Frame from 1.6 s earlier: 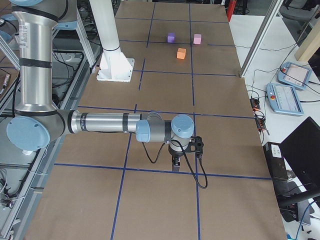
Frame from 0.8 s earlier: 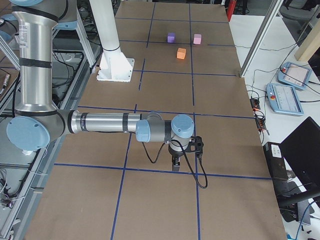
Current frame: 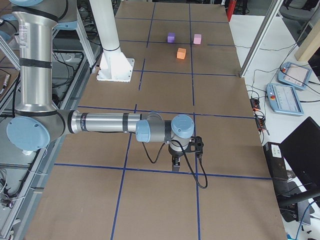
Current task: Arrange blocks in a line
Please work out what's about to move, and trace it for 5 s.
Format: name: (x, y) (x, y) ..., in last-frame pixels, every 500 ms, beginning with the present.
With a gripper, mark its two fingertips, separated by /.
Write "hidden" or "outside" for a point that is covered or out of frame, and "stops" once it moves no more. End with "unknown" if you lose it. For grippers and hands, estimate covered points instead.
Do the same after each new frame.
robot's left gripper: outside outside/(190, 2) (181, 21)/(180, 26) (181, 34)/(180, 39) (180, 45)/(180, 51) (181, 47)/(181, 53) (182, 48)/(181, 54) (182, 49)/(181, 55) (180, 50)/(179, 56) (179, 51)/(178, 57) (177, 50)/(177, 54)

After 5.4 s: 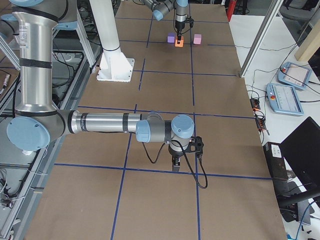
orange block: (179, 41) (182, 38) (184, 35) (184, 36) (184, 37) stops
robot's left gripper: (176, 42)/(176, 45) (180, 34)/(180, 37) (181, 35)/(181, 38) (180, 36)/(180, 39) (180, 36)/(180, 40) (180, 36)/(180, 40) (180, 36)/(180, 40) (181, 34)/(180, 40) (185, 26)/(185, 31) (194, 4)/(192, 10) outside/(185, 1)

